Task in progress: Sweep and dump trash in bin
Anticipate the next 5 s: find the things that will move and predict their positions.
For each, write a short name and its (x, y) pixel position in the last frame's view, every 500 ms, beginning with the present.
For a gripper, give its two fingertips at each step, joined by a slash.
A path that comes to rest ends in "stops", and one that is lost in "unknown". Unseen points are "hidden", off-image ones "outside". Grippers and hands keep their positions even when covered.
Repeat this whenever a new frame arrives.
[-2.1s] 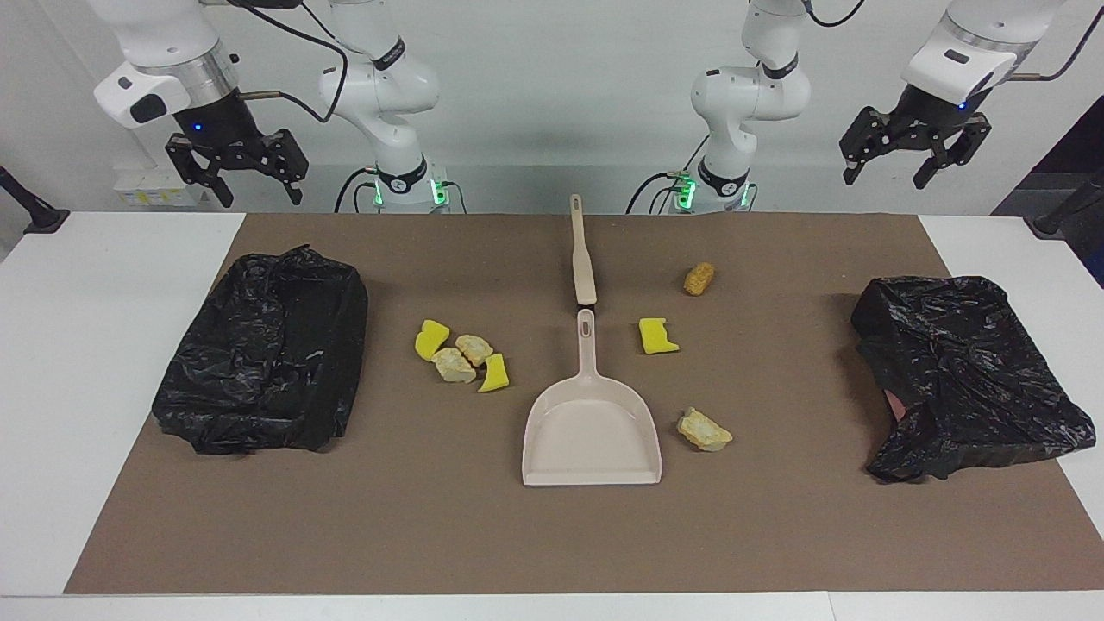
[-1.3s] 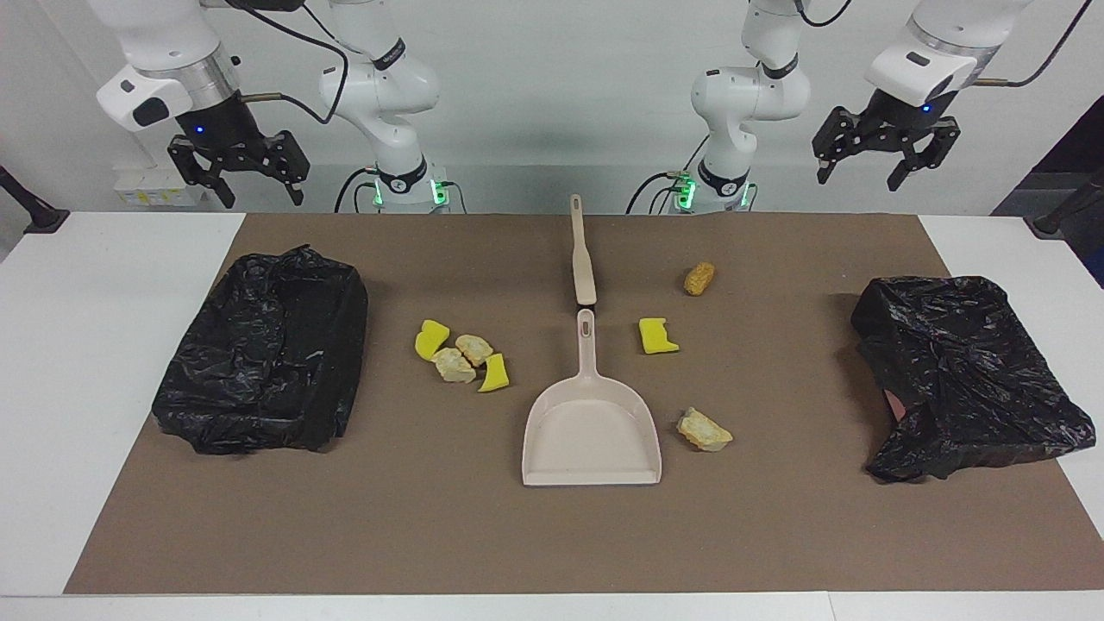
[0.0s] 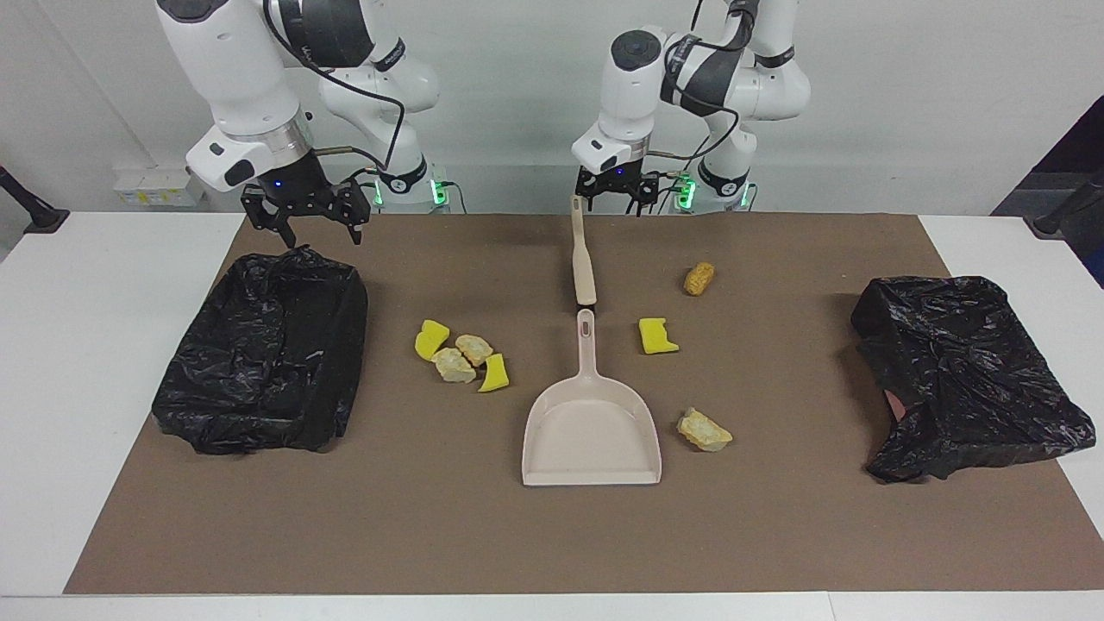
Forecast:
beige hand brush: (581, 259) (581, 259) (581, 259) (581, 259) (599, 267) (695, 259) (738, 245) (732, 246) (714, 264) (693, 288) (693, 297)
brown nugget: (699, 278) (699, 278) (699, 278) (699, 278) (699, 278) (699, 278) (699, 278) (698, 279) (691, 287) (666, 310) (659, 317)
robot's left gripper: (591, 209)/(635, 214) (560, 225)/(600, 228) (564, 229)/(597, 230) (568, 231)/(587, 232) (588, 230)/(600, 230) (675, 217)/(686, 214) (698, 216)/(706, 208) (684, 234)/(689, 225) (672, 254)/(675, 245) (650, 276)/(653, 268) (652, 275)/(659, 268)
robot's right gripper: (295, 243)/(356, 240) (293, 245)/(353, 243) (297, 244)/(355, 241) (297, 243)/(355, 240) (300, 243)/(358, 240) (383, 280)/(439, 282) (496, 333)/(548, 339) (552, 348)/(601, 351) (556, 352)/(600, 354) (573, 350)/(597, 350) (559, 360)/(575, 357)

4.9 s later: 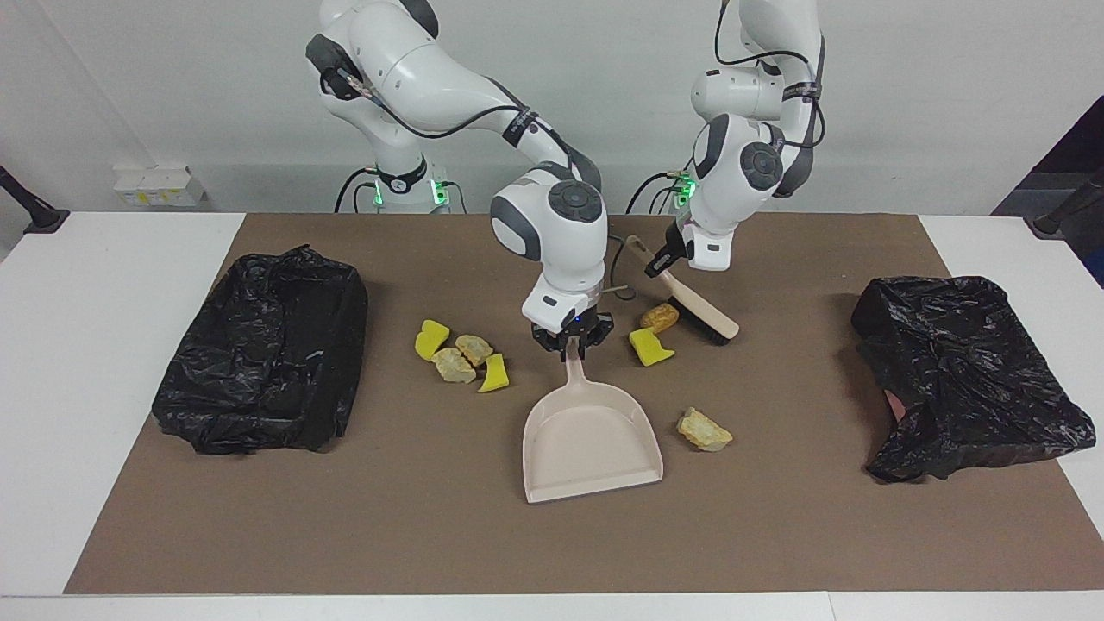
beige dustpan: (588, 430) (568, 372) (583, 324) (569, 319) (571, 320) (581, 323) stops
beige hand brush: (690, 297) (717, 302) (714, 304) (710, 315) (696, 320) (644, 321) (630, 308) (668, 302) (685, 301) (669, 305) (647, 311)
yellow sponge piece: (649, 347) (649, 347) (649, 347) (628, 342) (629, 342) (613, 339) (569, 328) stops
brown nugget: (659, 317) (659, 317) (662, 316) (662, 316) (660, 315) (652, 311) (649, 312) hidden (649, 310) (636, 312) (614, 316)
robot's left gripper: (648, 276)/(655, 269) (681, 271)/(690, 266) (687, 265)/(698, 261) (686, 276)/(697, 273) (686, 280)/(698, 280) (635, 280)/(646, 282) (621, 262)/(633, 265) (655, 260)/(667, 260) (662, 261)/(672, 257) (635, 272)/(646, 269) (608, 273)/(619, 271)
robot's right gripper: (564, 358)/(580, 356) (513, 311)/(526, 303) (521, 285)/(529, 275) (498, 295)/(503, 283) (509, 294)/(515, 282) (519, 295)/(525, 284) stops

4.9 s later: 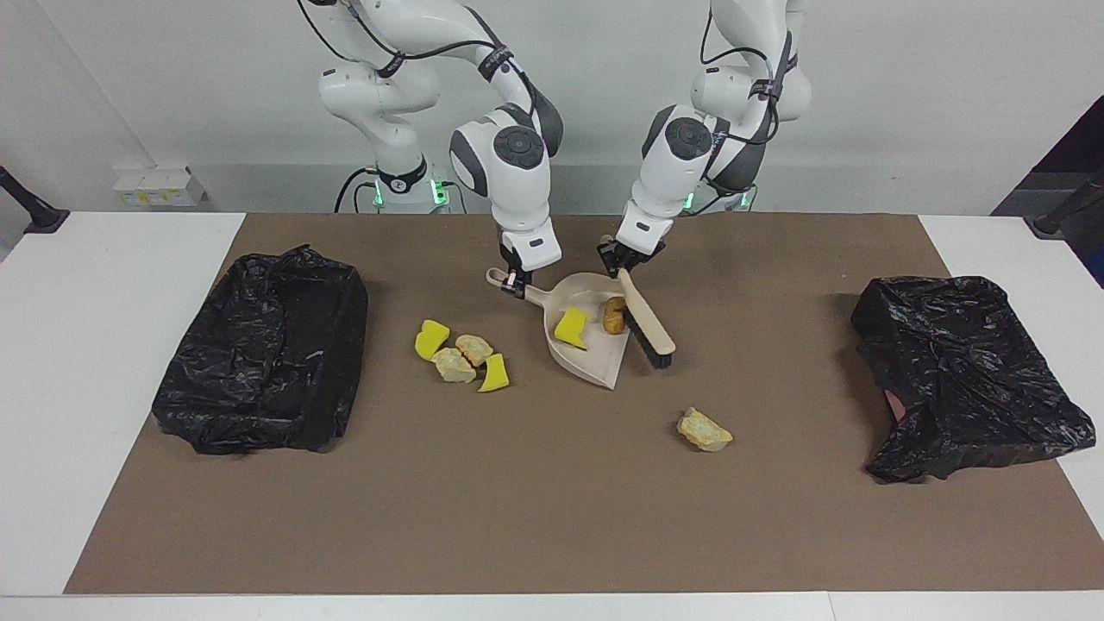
beige dustpan: (583, 321) (583, 321) (587, 326) (593, 336) (600, 340) (600, 340) (600, 340) (599, 339) (574, 326) (460, 321) (321, 307)
beige hand brush: (643, 314) (655, 302) (702, 335) (758, 398) (769, 420) (716, 380) (661, 329) (671, 286) (679, 277) (633, 259) (598, 246)
yellow sponge piece: (571, 328) (571, 328) (573, 332) (580, 341) (586, 343) (586, 343) (585, 342) (584, 346) (559, 333) (441, 325) (301, 311)
brown nugget: (614, 316) (612, 316) (616, 323) (623, 334) (631, 338) (631, 338) (631, 337) (629, 339) (605, 328) (496, 320) (361, 305)
large bread chunk: (704, 430) (704, 430) (704, 430) (704, 430) (700, 428) (656, 408) (607, 376) (605, 374) (579, 362) (458, 362) (314, 351)
robot's left gripper: (611, 276)/(622, 274) (636, 255)/(648, 255) (702, 285)/(715, 288) (774, 358)/(788, 363) (787, 376)/(801, 383) (739, 342)/(750, 351) (696, 292)/(705, 301) (706, 244)/(716, 253) (682, 227)/(695, 230) (621, 214)/(633, 214) (583, 212)/(594, 211)
robot's right gripper: (520, 297)/(525, 286) (520, 297)/(525, 286) (521, 296)/(528, 285) (532, 305)/(539, 294) (537, 308)/(545, 297) (537, 308)/(545, 297) (537, 308)/(545, 297) (537, 308)/(545, 297) (510, 288)/(519, 277) (390, 277)/(401, 266) (237, 264)/(251, 252)

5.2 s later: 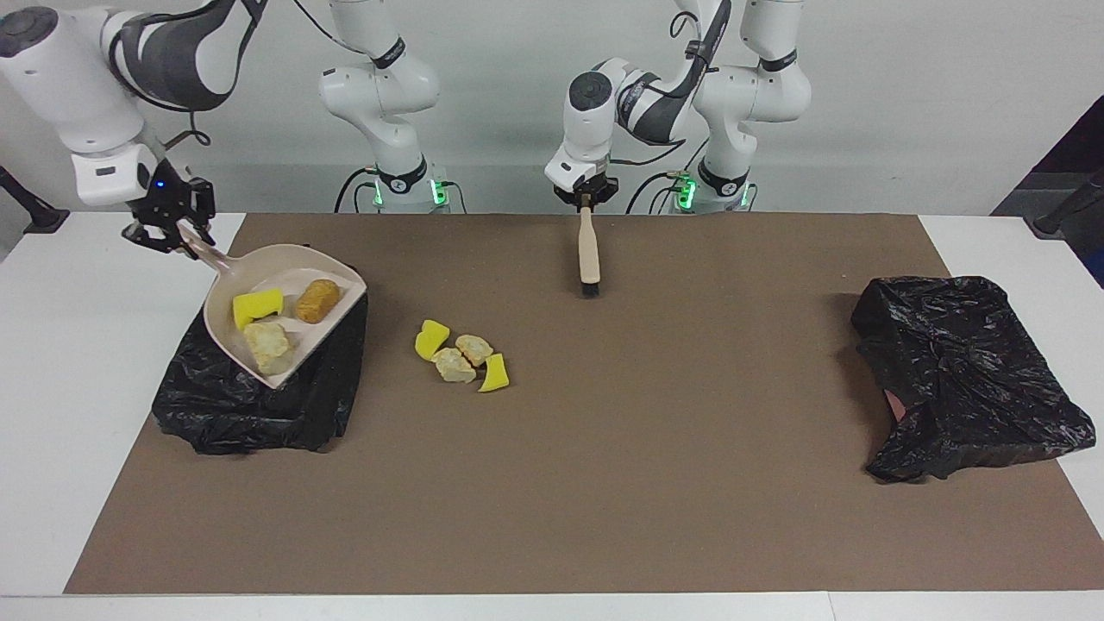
beige dustpan: (276, 302) (225, 299) (220, 296) (209, 270) (319, 266) (446, 307) (542, 377) (595, 421) (604, 430) stops
yellow sponge piece: (255, 305) (213, 304) (259, 318) (274, 322) (269, 329) stops
brown nugget: (316, 300) (268, 293) (320, 292) stops
large bread chunk: (267, 347) (240, 337) (295, 344) (305, 345) stops
robot's left gripper: (577, 211)/(587, 210) (567, 209)/(578, 208) (554, 209)/(593, 208) (609, 237)/(653, 238) (727, 238)/(781, 241) (816, 203)/(879, 210) (839, 203)/(903, 211) (850, 200)/(914, 207) (851, 199)/(916, 206) (845, 208)/(912, 215) (732, 279)/(793, 287)
robot's right gripper: (192, 255)/(207, 243) (136, 254)/(148, 241) (147, 265)/(153, 250) (138, 239)/(141, 222) (246, 191)/(258, 179) (388, 225)/(406, 219) (527, 304)/(544, 302) (581, 346)/(597, 345) (579, 355)/(613, 351) (549, 334)/(599, 328) (551, 247)/(598, 241)

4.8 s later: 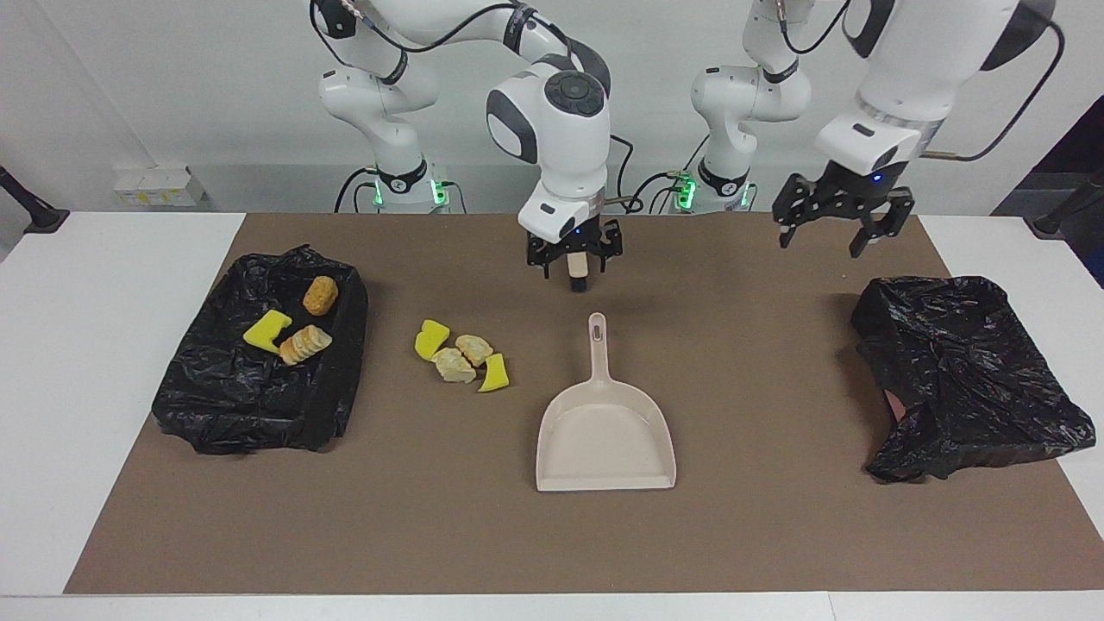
beige dustpan: (604, 430) (604, 430) (604, 430) (604, 430) (599, 430) (598, 419) (602, 391) (601, 367) (597, 352) stops
robot's left gripper: (790, 242)/(855, 250) (674, 315)/(731, 321) (598, 359)/(649, 362) (574, 361)/(622, 364) (590, 369)/(609, 370) (618, 353)/(634, 358) (647, 342)/(658, 352) (656, 339)/(660, 353) (653, 333)/(656, 346) stops
robot's right gripper: (548, 277)/(599, 271) (551, 224)/(595, 218) (558, 214)/(598, 209) (557, 208)/(595, 204) (562, 214)/(583, 212) (574, 212)/(578, 212) (558, 205)/(561, 205) (551, 217)/(555, 216) (554, 232)/(558, 231) (546, 236)/(562, 232) (544, 235)/(571, 229)

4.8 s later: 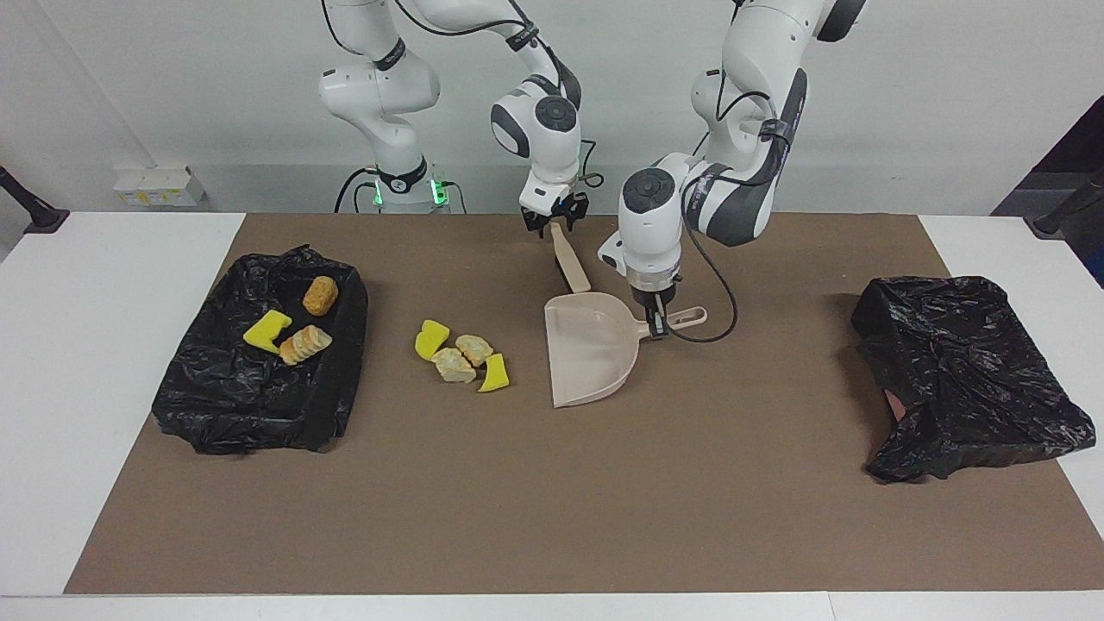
beige dustpan: (597, 345) (597, 345) (597, 345) (596, 346) (592, 347) (590, 347) (588, 347) (589, 346) (592, 345) (604, 343) (697, 334)
beige hand brush: (568, 255) (569, 255) (562, 255) (514, 271) (434, 310) (407, 336) (460, 341) (526, 330) (563, 320) (515, 278) (541, 268)
yellow sponge piece: (431, 338) (431, 338) (431, 338) (431, 338) (431, 338) (439, 339) (483, 341) (551, 331) (592, 319) (599, 318) (688, 308)
pale bread chunk: (454, 364) (454, 364) (454, 364) (454, 364) (454, 364) (460, 365) (496, 371) (549, 369) (591, 355) (588, 354) (679, 344)
crusty bread chunk: (474, 348) (474, 348) (474, 348) (474, 348) (474, 348) (480, 349) (512, 352) (571, 353) (609, 347) (616, 348) (710, 338)
yellow sponge wedge: (495, 374) (495, 374) (495, 374) (495, 374) (495, 374) (499, 375) (525, 381) (568, 388) (600, 374) (603, 379) (700, 371)
robot's left gripper: (654, 325)/(657, 338) (654, 326)/(657, 339) (653, 326)/(655, 339) (652, 327)/(655, 340) (650, 328)/(654, 340) (648, 326)/(653, 339) (645, 324)/(650, 336) (645, 324)/(649, 336) (648, 325)/(652, 338) (659, 327)/(662, 340) (730, 322)/(733, 336)
robot's right gripper: (542, 236)/(568, 230) (547, 235)/(572, 228) (552, 235)/(562, 232) (518, 230)/(530, 229) (417, 278)/(430, 280) (400, 299)/(412, 300) (463, 305)/(475, 305) (525, 293)/(537, 291) (557, 283)/(568, 280) (510, 238)/(523, 237) (519, 228)/(532, 227)

